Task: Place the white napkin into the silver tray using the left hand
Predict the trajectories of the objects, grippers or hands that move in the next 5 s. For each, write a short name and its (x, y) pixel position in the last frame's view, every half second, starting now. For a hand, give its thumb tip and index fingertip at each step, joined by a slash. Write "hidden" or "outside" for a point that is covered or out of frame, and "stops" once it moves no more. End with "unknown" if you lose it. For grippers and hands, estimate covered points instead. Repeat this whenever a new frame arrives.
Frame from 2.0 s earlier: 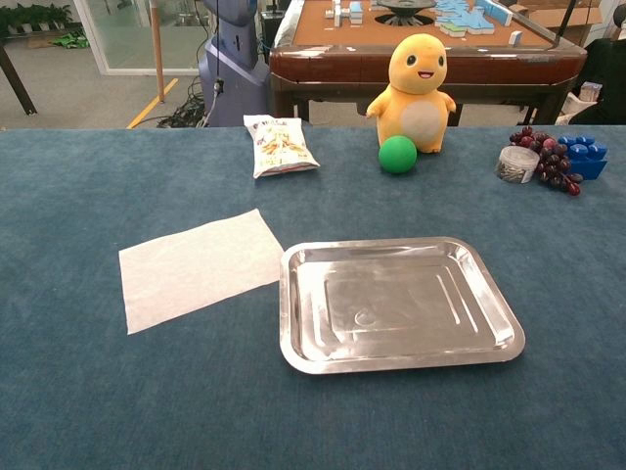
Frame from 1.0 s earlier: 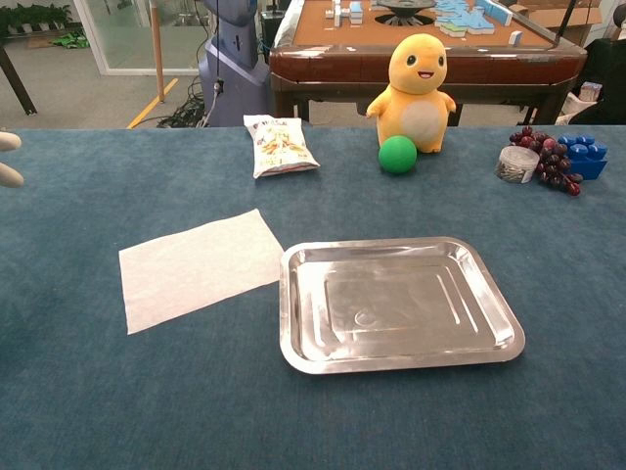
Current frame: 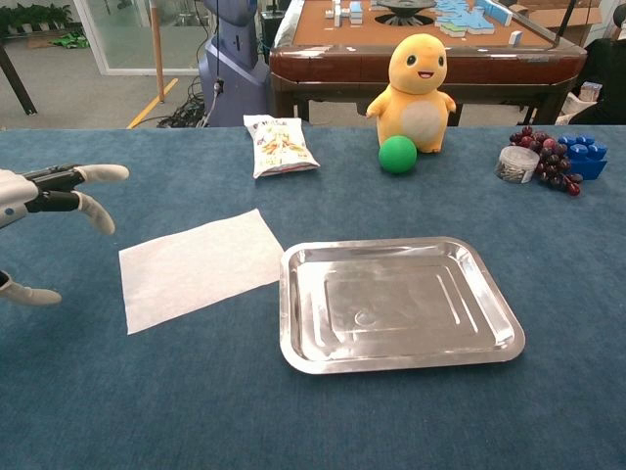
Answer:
left robot hand: (60, 299)/(111, 231) (79, 305)/(121, 249) (92, 300)/(120, 263) (97, 305)/(119, 276) (101, 309)/(122, 281) (106, 307)/(127, 280) (111, 310)/(131, 281) (117, 311)/(138, 280) (123, 313)/(145, 278) (128, 313)/(150, 279) (133, 311)/(153, 282)

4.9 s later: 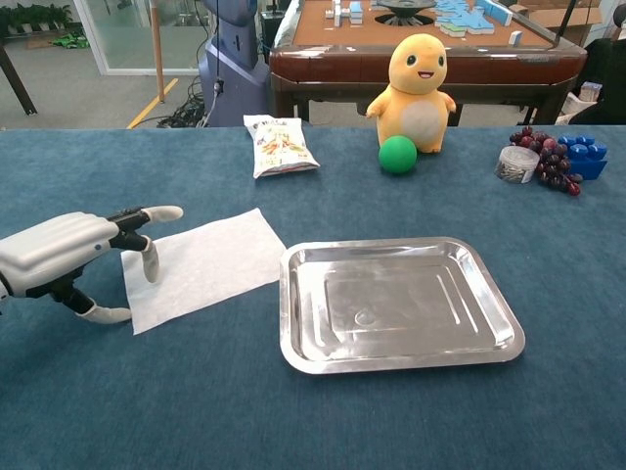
white napkin: (201, 266) (203, 263) (203, 261) (201, 262) (193, 256) (186, 245) (183, 235) (189, 252) (199, 253) (202, 254) (206, 255)
left robot hand: (132, 313)/(153, 281) (139, 302)/(154, 284) (139, 296)/(151, 282) (136, 293)/(140, 284) (130, 274)/(131, 265) (117, 242)/(118, 233) (103, 234)/(102, 227) (115, 248)/(116, 237) (134, 257)/(133, 247) (142, 255)/(145, 249) (144, 251)/(150, 246)

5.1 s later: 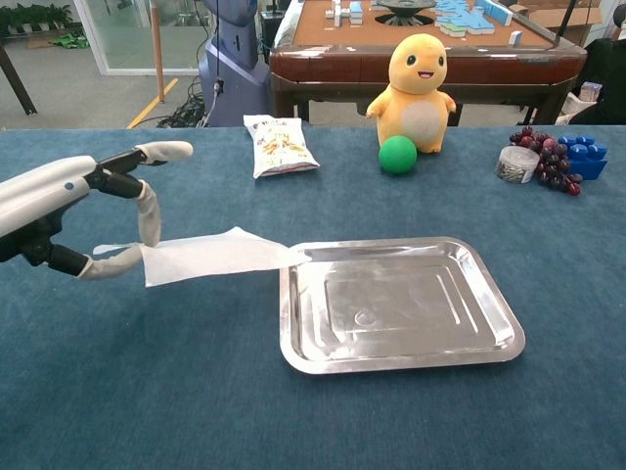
white napkin: (206, 256) (225, 268) (250, 295) (275, 296) (298, 293) (317, 287) (315, 296) (314, 313) (326, 304) (340, 303) (357, 302)
left robot hand: (144, 251)/(151, 245) (145, 255)/(153, 250) (162, 269)/(172, 264) (198, 274)/(206, 269) (224, 278)/(232, 273) (249, 289)/(255, 285) (246, 299)/(253, 295) (244, 309)/(251, 306) (247, 298)/(264, 285) (256, 304)/(286, 270) (272, 305)/(303, 269)

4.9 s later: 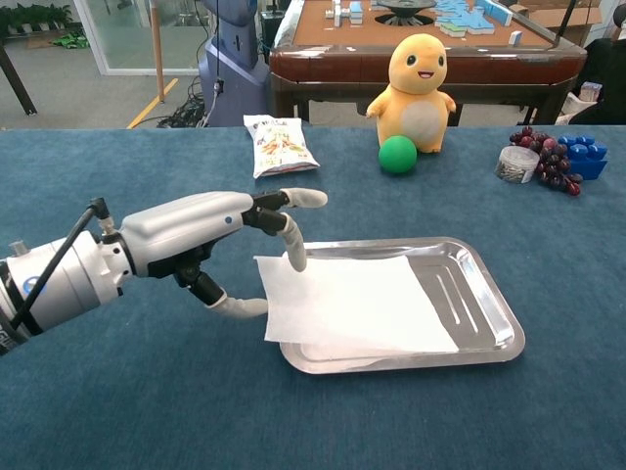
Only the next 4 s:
white napkin: (354, 303) (370, 302) (386, 301) (399, 301) (399, 301) (393, 305) stops
left robot hand: (269, 305)/(300, 269) (284, 305)/(316, 269) (300, 306)/(333, 270) (313, 308)/(351, 268) (310, 305)/(359, 251) (287, 298)/(343, 231) (218, 258)/(274, 167) (112, 229)/(157, 114) (15, 220)/(45, 91)

